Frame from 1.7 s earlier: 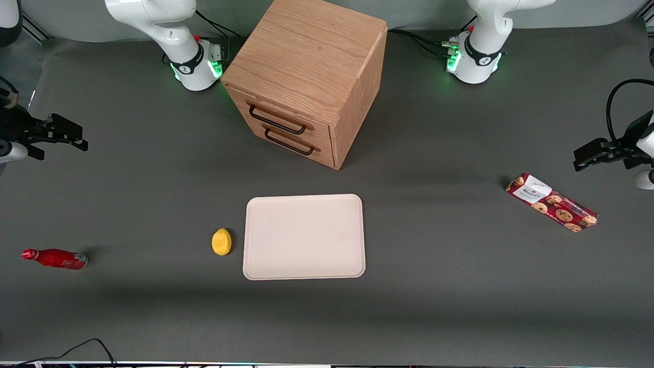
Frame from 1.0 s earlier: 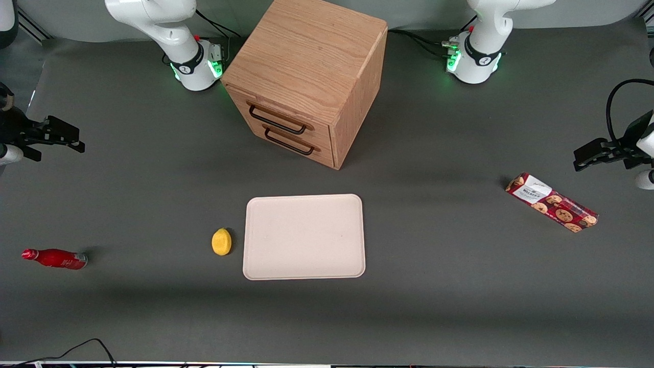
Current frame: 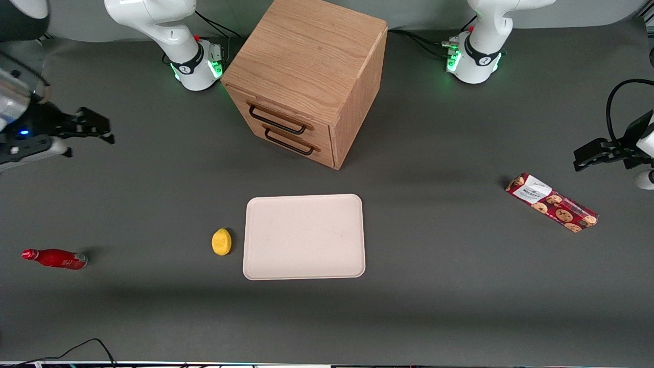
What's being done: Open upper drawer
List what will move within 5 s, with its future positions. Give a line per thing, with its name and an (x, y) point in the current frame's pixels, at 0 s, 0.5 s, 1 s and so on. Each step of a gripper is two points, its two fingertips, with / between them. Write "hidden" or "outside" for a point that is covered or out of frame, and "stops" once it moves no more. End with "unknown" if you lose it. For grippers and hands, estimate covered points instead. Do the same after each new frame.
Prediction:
gripper: (72, 153)/(110, 141) (143, 139)/(177, 119) (213, 124)/(240, 98) (239, 133)/(263, 107) (256, 138)/(277, 113) (256, 142)/(275, 117) (256, 143)/(275, 118) (257, 145)/(276, 121) (259, 147)/(278, 123) (260, 152)/(279, 128) (259, 160)/(277, 136)

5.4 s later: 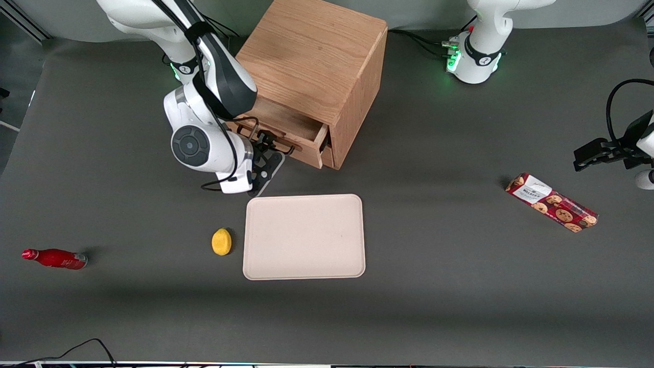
upper wooden drawer with black handle: (287, 100) (282, 110) (277, 120) (272, 131) (267, 141) (263, 149) (261, 153) stops
gripper: (254, 171)/(272, 146) (249, 182)/(266, 157) (241, 194)/(259, 169) (233, 209)/(252, 183) (227, 218)/(246, 193) (215, 229)/(234, 203) (214, 232)/(233, 207) (211, 235)/(230, 210) (207, 238)/(227, 210) (189, 224)/(211, 192) (148, 193)/(184, 173)

